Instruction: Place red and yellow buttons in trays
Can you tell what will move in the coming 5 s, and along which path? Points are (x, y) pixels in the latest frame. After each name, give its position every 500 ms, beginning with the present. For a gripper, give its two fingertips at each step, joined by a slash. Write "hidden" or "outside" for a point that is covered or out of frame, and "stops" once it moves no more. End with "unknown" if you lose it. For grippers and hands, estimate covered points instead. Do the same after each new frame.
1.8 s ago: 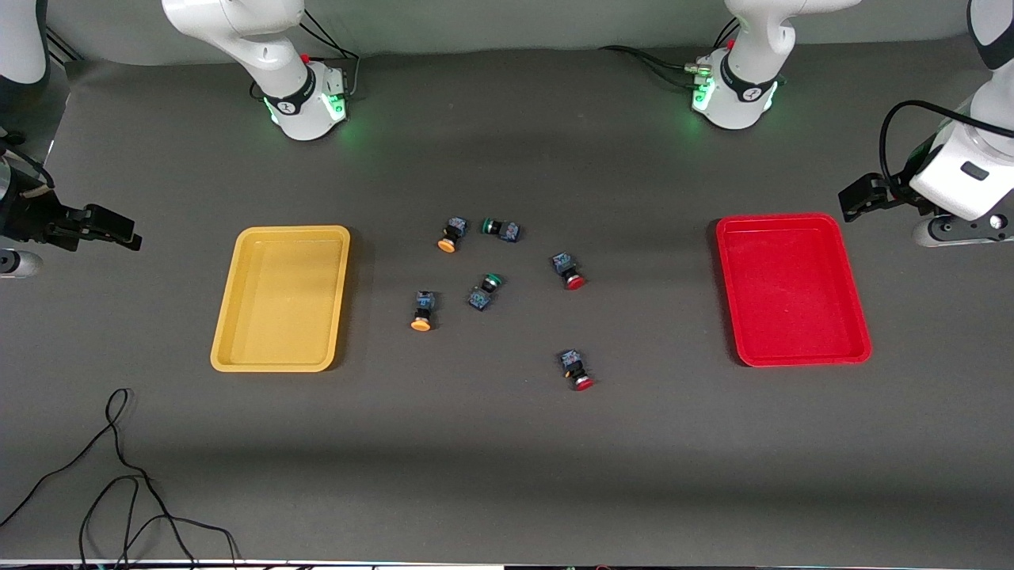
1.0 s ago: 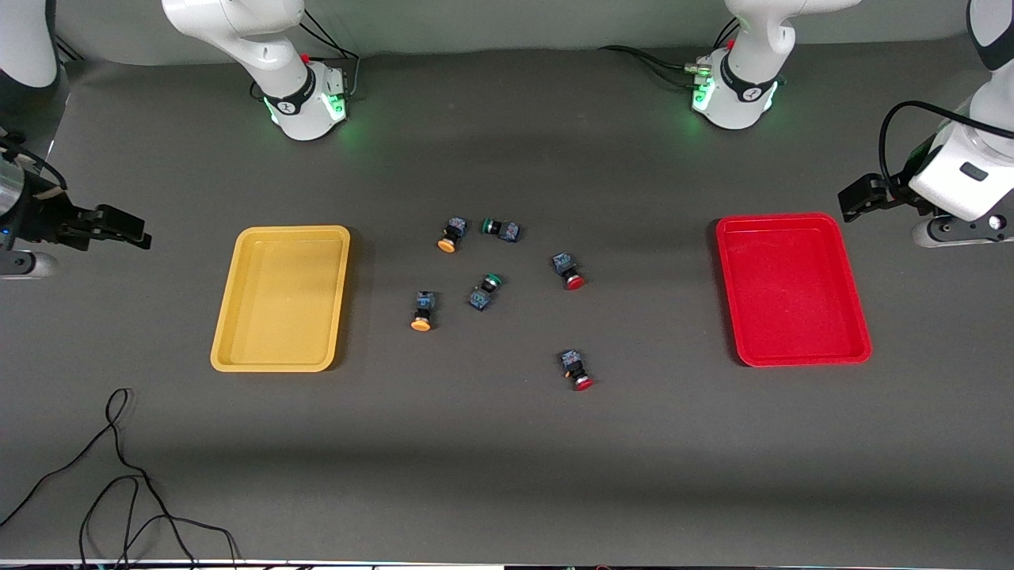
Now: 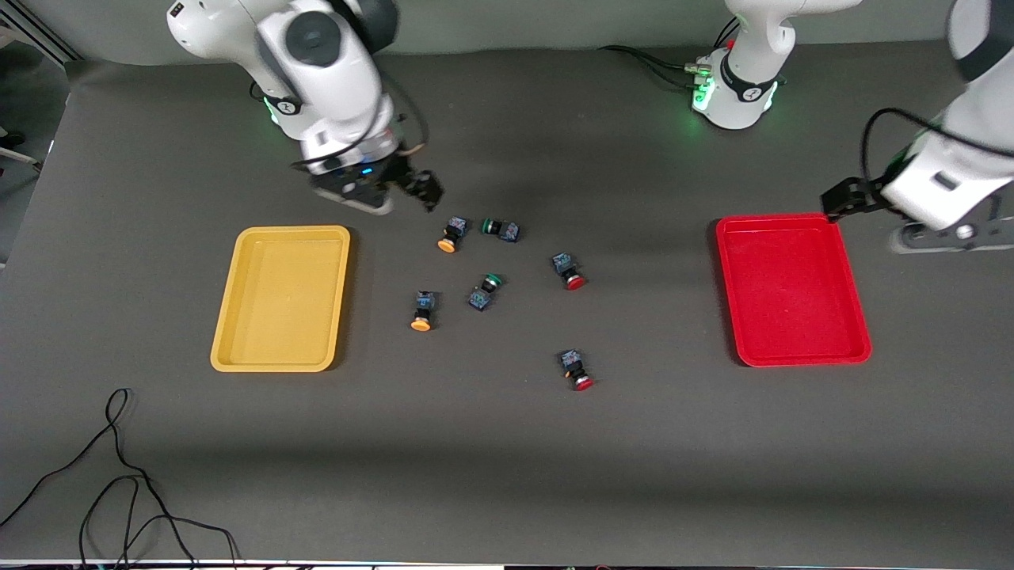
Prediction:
yellow push button: (452, 234) (452, 234) (452, 234) (452, 234) (451, 234) (446, 231) (393, 234) (276, 256) (228, 284) (247, 294) (260, 305)
red push button: (567, 271) (567, 271) hidden hidden hidden hidden hidden (741, 239) (760, 239) (759, 243) hidden
robot's left gripper: (832, 218)/(900, 214) (671, 249)/(726, 240) (551, 261)/(595, 248) (543, 281)/(583, 267) (551, 293)/(586, 281) (562, 289)/(579, 283) (647, 277)/(668, 271) (741, 260)/(762, 256) (755, 259)/(774, 256) (754, 260)/(792, 255) (672, 279)/(719, 267)
robot's right gripper: (384, 195)/(427, 210) (409, 198)/(449, 215) (420, 218)/(456, 232) (422, 230)/(456, 244) (426, 234)/(456, 246) (439, 238)/(451, 242) (398, 230)/(413, 234) (273, 271)/(289, 271) (217, 293)/(232, 292) (248, 304)/(262, 302) (243, 317)/(268, 313)

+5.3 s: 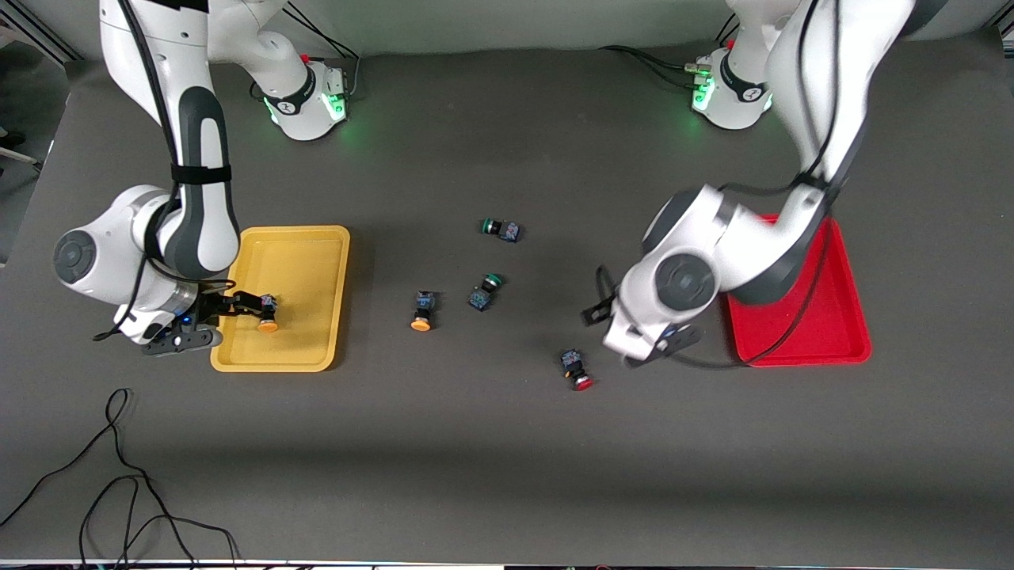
yellow push button: (423, 310) (423, 310) (423, 310) (424, 311) (427, 312) (416, 308) (362, 299) (303, 300) stops
red push button: (575, 369) (575, 369) (575, 369) (592, 361) (650, 336) (752, 298) (795, 280) stops
robot's left gripper: (598, 313)/(642, 295) (559, 363)/(594, 342) (566, 371)/(583, 361) (573, 369)/(588, 360) (649, 342)/(667, 336) (757, 289)/(777, 287) (788, 279)/(806, 280) (797, 280)/(814, 281) (802, 279)/(846, 283) (853, 255)/(913, 257) (864, 238)/(931, 241)
robot's right gripper: (218, 322)/(259, 315) (264, 313)/(310, 309) (387, 296)/(430, 299) (398, 311)/(437, 318) (418, 312)/(441, 317) (420, 312)/(434, 314) (357, 296)/(374, 297) (279, 305)/(294, 304) (295, 307)/(309, 305) (281, 314)/(317, 310) (259, 308)/(303, 306)

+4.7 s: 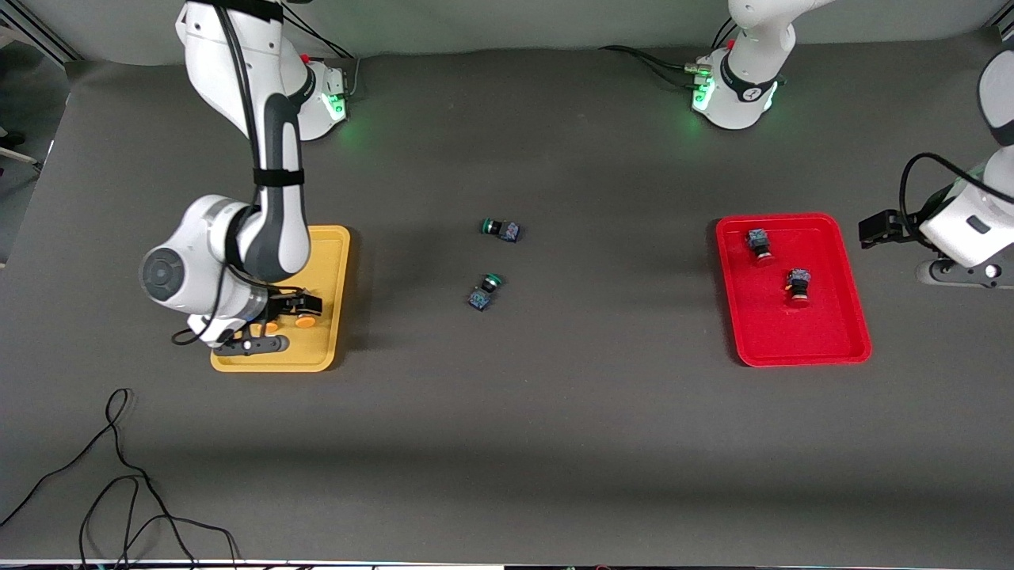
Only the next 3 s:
robot's left gripper: (866, 244)/(930, 246) (845, 235)/(912, 236) (860, 237)/(928, 236) (865, 233)/(935, 232) (871, 232)/(942, 231) (862, 229)/(932, 229) (863, 227)/(933, 227)
robot's right gripper: (276, 315)/(316, 312) (249, 293)/(297, 291) (211, 283)/(265, 281) (150, 273)/(203, 272) (109, 249)/(162, 246) (85, 239)/(141, 238) (87, 239)/(143, 239)

